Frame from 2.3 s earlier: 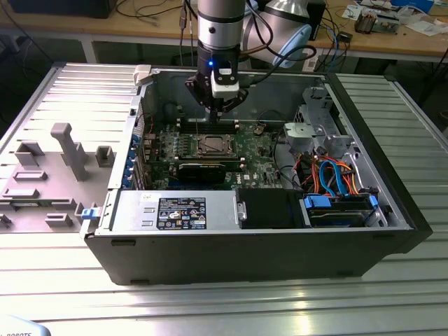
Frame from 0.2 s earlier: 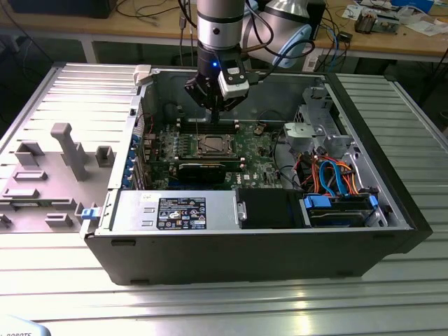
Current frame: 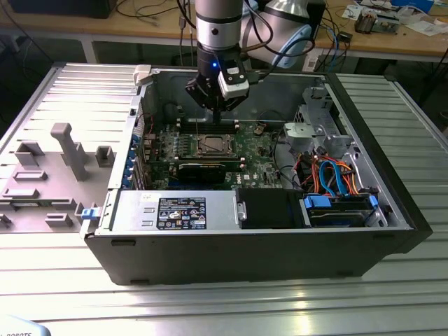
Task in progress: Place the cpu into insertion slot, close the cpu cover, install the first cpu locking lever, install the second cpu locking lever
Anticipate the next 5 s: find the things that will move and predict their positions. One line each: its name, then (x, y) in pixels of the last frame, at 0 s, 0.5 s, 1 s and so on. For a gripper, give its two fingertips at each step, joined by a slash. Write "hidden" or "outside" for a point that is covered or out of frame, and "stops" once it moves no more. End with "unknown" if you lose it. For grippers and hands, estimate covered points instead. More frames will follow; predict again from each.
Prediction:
gripper: (217, 123)/(217, 123) (218, 122)/(218, 122) (218, 122)/(218, 122) (218, 122)/(218, 122) (218, 122)/(217, 122) (212, 122)/(212, 122) (209, 122)/(209, 122) (204, 122)/(204, 122) (197, 122)/(197, 122) (191, 123)/(190, 123) (191, 121)/(190, 121)

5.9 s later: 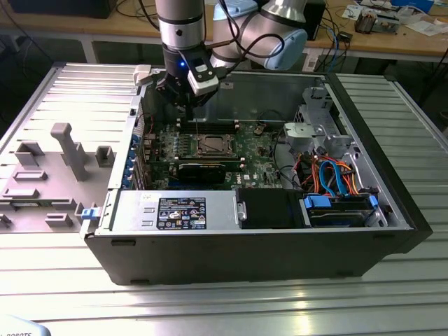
metal cpu locking lever: (197, 124) (197, 124) (198, 124) (199, 124) (201, 125) (204, 125) (206, 126) (208, 127) stops
gripper: (191, 119)/(190, 119) (192, 118)/(192, 118) (195, 118)/(195, 118) (195, 119)/(195, 119) (196, 119)/(196, 119) (197, 119)/(197, 119) (197, 120)/(197, 120) (201, 120)/(200, 120) (203, 122)/(203, 122) (206, 122)/(206, 122) (209, 123)/(208, 123)

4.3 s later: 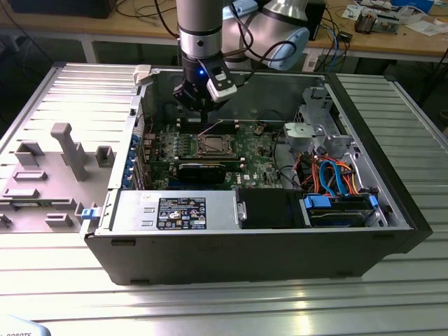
gripper: (205, 122)/(205, 122) (208, 122)/(207, 122) (210, 123)/(210, 123) (212, 124)/(211, 124) (212, 125)/(212, 125) (212, 125)/(212, 125) (212, 125)/(212, 125) (213, 125)/(212, 125) (214, 126)/(214, 126) (216, 127)/(216, 127) (217, 128)/(217, 128)

